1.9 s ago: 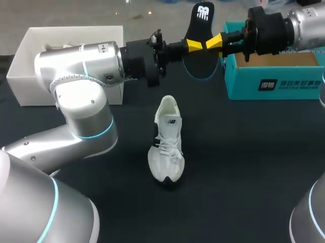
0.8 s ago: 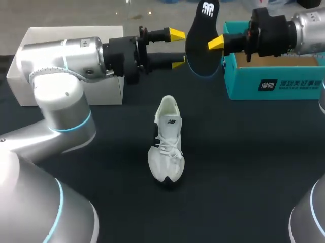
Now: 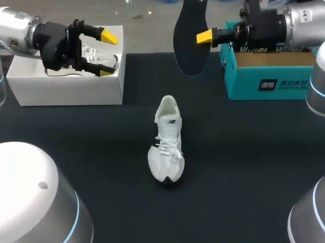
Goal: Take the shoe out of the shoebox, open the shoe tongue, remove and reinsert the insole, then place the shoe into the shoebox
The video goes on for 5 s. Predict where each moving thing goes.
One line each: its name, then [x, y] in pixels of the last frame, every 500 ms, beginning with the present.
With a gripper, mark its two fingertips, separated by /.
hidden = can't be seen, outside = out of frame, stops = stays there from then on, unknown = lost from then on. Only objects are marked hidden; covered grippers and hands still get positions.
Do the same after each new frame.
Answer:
black insole: [192, 31] [181, 23] [175, 21] [172, 24] [169, 29] [163, 39] [162, 43] [164, 57] [165, 64] [166, 69] [167, 74]
robot's left gripper: [117, 43]/[115, 70] [87, 47]/[83, 70] [81, 52]/[74, 74] stops
robot's right gripper: [197, 40]/[197, 41] [186, 30]/[187, 31] [180, 28]/[180, 29] [179, 29]/[179, 30] [173, 40]/[174, 40] [167, 51]/[168, 50] [165, 56]/[166, 56] [168, 73]/[169, 72] [169, 81]/[169, 81] [170, 87]/[170, 86] [171, 89]/[171, 89]

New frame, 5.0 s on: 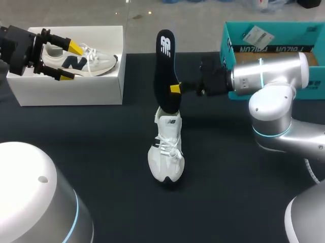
black insole: [167, 74] [164, 74] [157, 79] [154, 76] [157, 73] [162, 75] [166, 78] [168, 84] [169, 91] [170, 98] [170, 103]
robot's right gripper: [171, 89]/[171, 89] [169, 89]/[170, 88] [159, 95]/[159, 94] [159, 92]/[159, 92] [158, 90]/[159, 90] [159, 95]/[160, 94] [169, 89]/[169, 89] [174, 99]/[175, 98] [174, 110]/[175, 110] [172, 107]/[176, 104] [173, 100]/[173, 100]

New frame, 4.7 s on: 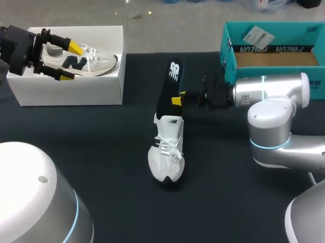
black insole: [170, 99] [170, 105] [169, 111] [169, 112] [168, 119] [167, 125] [168, 127] [169, 133] [169, 135] [169, 136] [168, 141]
robot's right gripper: [172, 101]/[176, 97] [174, 106]/[174, 106] [174, 115]/[174, 114] [171, 103]/[174, 99] [171, 106]/[171, 106] [169, 117]/[170, 117] [166, 104]/[170, 99] [168, 110]/[168, 110] [169, 115]/[170, 114] [165, 109]/[170, 103] [166, 112]/[166, 111]

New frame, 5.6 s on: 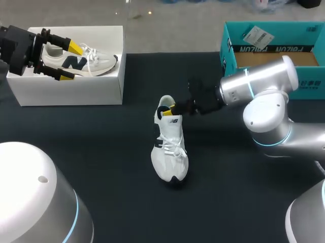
robot's right gripper: [164, 115]/[166, 113] [162, 115]/[169, 104] [164, 112]/[166, 108] [164, 110]/[165, 109] [164, 110]/[165, 108] [165, 111]/[173, 101] [171, 104]/[176, 100] [172, 100]/[172, 99] [172, 103]/[172, 103] [170, 111]/[170, 111] [171, 118]/[171, 118]

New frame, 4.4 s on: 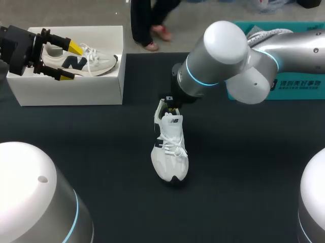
robot's right gripper: [170, 108]/[170, 108] [169, 117]/[169, 117] [173, 123]/[173, 123] [166, 128]/[166, 128] [164, 125]/[164, 125] [168, 117]/[168, 117] [167, 122]/[167, 122] [163, 122]/[163, 122] [168, 115]/[168, 115] [171, 122]/[171, 122] [167, 123]/[167, 123]

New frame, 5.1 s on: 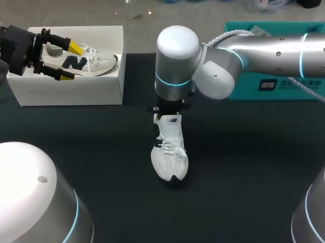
robot's right gripper: [165, 123]/[165, 123] [164, 118]/[164, 118] [169, 124]/[169, 124] [167, 126]/[167, 126] [169, 120]/[169, 120] [171, 125]/[173, 125] [161, 130]/[179, 128] [157, 129]/[183, 127] [160, 129]/[179, 129] [170, 126]/[170, 126] [171, 132]/[171, 132]

